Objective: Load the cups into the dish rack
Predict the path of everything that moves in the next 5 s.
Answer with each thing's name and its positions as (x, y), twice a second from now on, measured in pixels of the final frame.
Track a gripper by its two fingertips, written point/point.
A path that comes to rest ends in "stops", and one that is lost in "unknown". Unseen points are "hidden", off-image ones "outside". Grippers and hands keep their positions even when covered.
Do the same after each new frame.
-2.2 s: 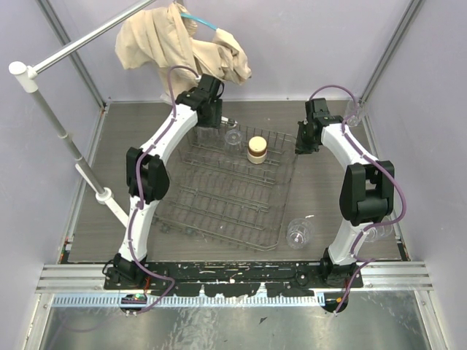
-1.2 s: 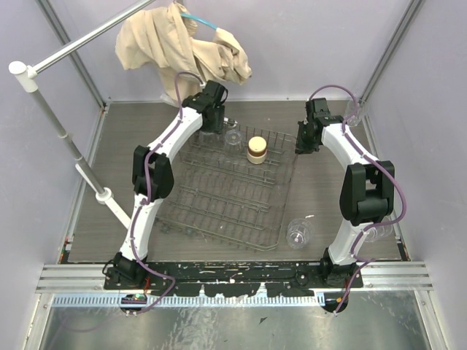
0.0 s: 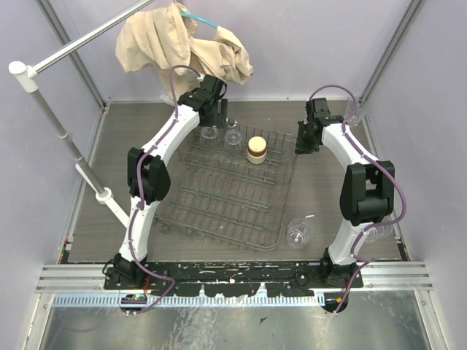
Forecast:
clear plastic cup: (300, 233) (301, 233) (301, 233) (301, 233) (301, 233) (301, 233) (301, 232) (302, 226) (315, 201) (288, 143) (267, 104)
robot's left gripper: (196, 124)/(218, 126) (188, 119)/(212, 120) (184, 128)/(209, 127) (192, 138)/(216, 136) (203, 141)/(227, 140) (209, 135)/(232, 134) (214, 131)/(237, 130) (213, 125)/(237, 125) (214, 126)/(237, 124) (219, 135)/(237, 124) (237, 126)/(240, 104)
robot's right gripper: (296, 152)/(298, 153) (296, 149)/(298, 150) (293, 128)/(302, 129) (306, 158)/(318, 161) (314, 204)/(325, 207) (312, 222)/(322, 226) (310, 231)/(320, 234) (314, 232)/(315, 232) (328, 209)/(329, 210) (314, 142)/(314, 142) (273, 110)/(273, 110)

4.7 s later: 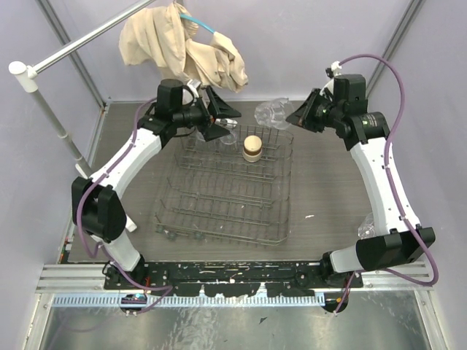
clear plastic cup: (274, 114) (260, 96) (256, 92) (253, 95) (249, 98) (227, 111) (196, 145) (181, 166) (180, 169) (184, 170) (189, 171)
robot's left gripper: (230, 132)/(240, 115) (239, 116)/(236, 93) (240, 108)/(233, 85) (242, 106)/(235, 81) (244, 104)/(240, 87) (234, 110)/(232, 93) (187, 141)/(199, 130) (172, 166)/(190, 160) (168, 164)/(186, 159) (175, 165)/(192, 162) (178, 166)/(195, 163)
robot's right gripper: (288, 119)/(288, 119) (269, 103)/(270, 104) (268, 101)/(268, 101) (264, 105)/(264, 106) (259, 108)/(259, 108) (259, 109)/(263, 115) (271, 125)/(285, 134) (273, 129)/(288, 138) stops

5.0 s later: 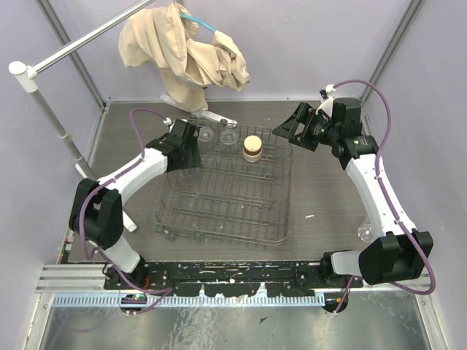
robot's left gripper: (178, 166)/(195, 163) (178, 166)/(196, 164) (174, 162)/(191, 160) (175, 165)/(193, 164) (178, 165)/(195, 163) (177, 168)/(194, 165) (177, 171)/(195, 168) (174, 176)/(198, 173) (173, 149)/(198, 145) (180, 133)/(205, 131) (183, 133)/(207, 130)
robot's right gripper: (275, 131)/(290, 139) (275, 131)/(290, 139) (275, 132)/(290, 140) (275, 132)/(290, 140) (275, 133)/(290, 141) (275, 134)/(290, 142) (275, 136)/(290, 144) (275, 137)/(290, 144) (288, 130)/(306, 140) (327, 94)/(346, 104) (341, 95)/(360, 105)

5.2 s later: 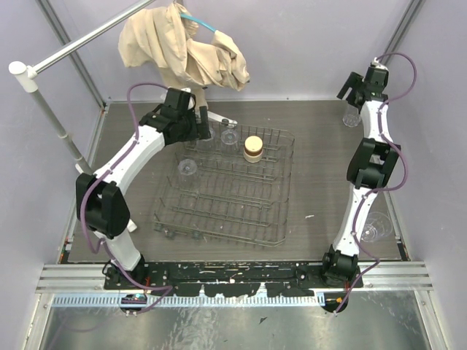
clear plastic cup: (354, 113) (354, 113) (354, 113) (353, 113) (351, 114) (327, 114) (303, 114) (285, 114) (279, 112) (273, 111) (269, 109)
robot's left gripper: (185, 138)/(209, 135) (188, 142)/(210, 139) (189, 144)/(212, 140) (189, 144)/(211, 140) (195, 139)/(217, 133) (214, 136)/(231, 124) (224, 129)/(237, 114) (234, 120)/(241, 100) (251, 115)/(253, 92) (257, 119)/(258, 95) (260, 116)/(261, 99)
robot's right gripper: (340, 95)/(359, 104) (341, 96)/(358, 103) (344, 99)/(355, 104) (347, 104)/(350, 105) (347, 106)/(349, 106) (342, 91)/(344, 92) (303, 98)/(304, 99) (288, 99)/(288, 100) (281, 96)/(281, 97) (276, 96)/(276, 97) (274, 95)/(274, 96)

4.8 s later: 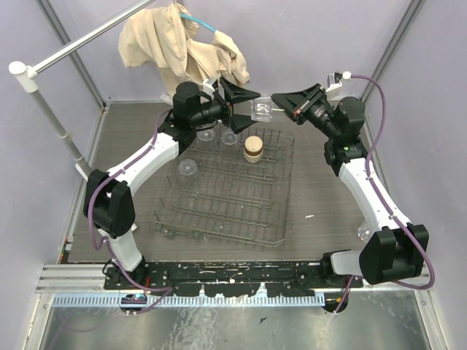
clear plastic cup: (269, 109) (268, 111) (255, 126) (227, 153) (213, 168) (209, 169) (209, 170) (209, 170) (209, 172) stops
robot's left gripper: (259, 118)/(260, 95) (260, 117)/(261, 99) (245, 132)/(250, 117) (215, 155)/(229, 146) (199, 162)/(217, 160) (199, 163)/(217, 163) (200, 165)/(218, 164) (200, 166)/(218, 165) (200, 167)/(217, 168) stops
robot's right gripper: (273, 96)/(274, 97) (273, 94)/(274, 97) (285, 102)/(289, 111) (294, 119)/(306, 125) stops

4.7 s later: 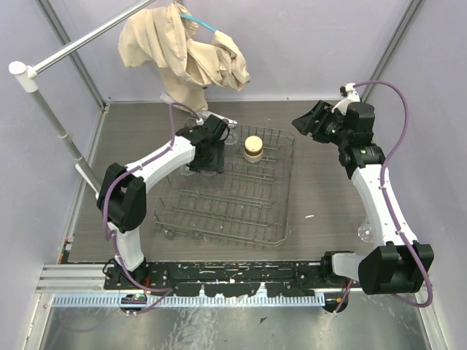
clear plastic cup: (375, 227) (375, 227) (375, 227) (375, 227) (375, 227) (375, 227) (375, 227) (373, 227) (366, 221) (340, 175) (303, 130)
robot's left gripper: (201, 171)/(218, 171) (202, 171)/(219, 171) (202, 173)/(219, 173) (198, 177)/(221, 178) (201, 154)/(226, 155) (205, 150)/(231, 150) (214, 151)/(240, 153) (215, 151)/(240, 154) (215, 150)/(241, 153) (220, 142)/(245, 143) (240, 142)/(261, 133)
robot's right gripper: (293, 122)/(307, 127) (293, 122)/(306, 127) (293, 122)/(306, 127) (293, 122)/(307, 128) (320, 143)/(340, 154) (354, 175)/(374, 193) (359, 200)/(375, 219) (361, 209)/(372, 223) (363, 215)/(364, 216) (341, 162)/(342, 164) (301, 117)/(302, 118)

